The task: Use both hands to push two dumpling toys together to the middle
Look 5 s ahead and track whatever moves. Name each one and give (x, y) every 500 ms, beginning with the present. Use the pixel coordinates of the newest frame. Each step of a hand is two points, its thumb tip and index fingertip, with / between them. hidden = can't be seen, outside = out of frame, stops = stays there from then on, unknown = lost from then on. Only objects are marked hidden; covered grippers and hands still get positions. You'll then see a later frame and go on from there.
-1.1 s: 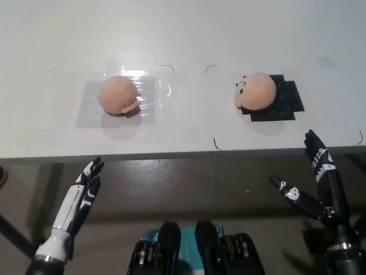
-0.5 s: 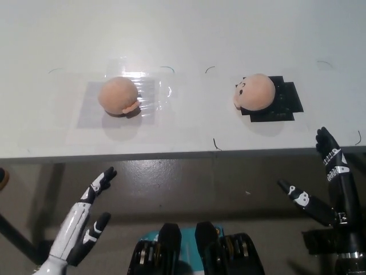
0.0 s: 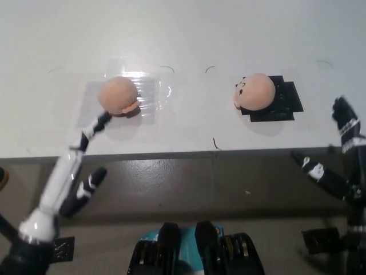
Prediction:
peach plush dumpling toy: (118, 95) (118, 95) (118, 95) (118, 95) (121, 95) (136, 96) (155, 99) (176, 103) (181, 105) (168, 93) (169, 98)
peach plush dumpling toy with face: (256, 91) (256, 91) (256, 91) (256, 91) (256, 91) (252, 90) (235, 92) (218, 96) (216, 98) (221, 92) (217, 94)
left robot hand: (104, 169)/(107, 112) (84, 81)/(84, 34) (73, 43)/(76, 23) (63, 49)/(76, 55) (85, 51)/(106, 68) (105, 48)/(126, 65) (124, 50)/(145, 66) (148, 49)/(168, 63) (157, 48)/(175, 60) (124, 34)/(137, 43) (115, 39)/(127, 35)
right robot hand: (292, 152)/(342, 97) (303, 95)/(353, 44) (307, 78)/(348, 40) (315, 81)/(348, 59) (299, 76)/(323, 67) (262, 65)/(282, 60) (232, 68)/(253, 61) (214, 72)/(235, 64) (208, 73)/(229, 64) (226, 52)/(256, 27) (258, 48)/(291, 15)

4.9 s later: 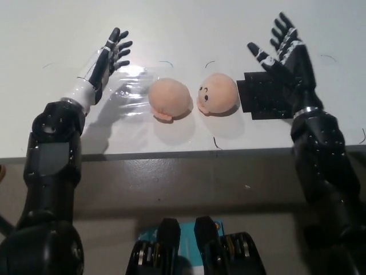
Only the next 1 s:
left robot hand: (117, 29)/(128, 32) (107, 82)/(124, 48) (108, 171)/(106, 139)
right robot hand: (249, 44)/(281, 13) (292, 67)/(329, 22) (317, 165)/(360, 108)

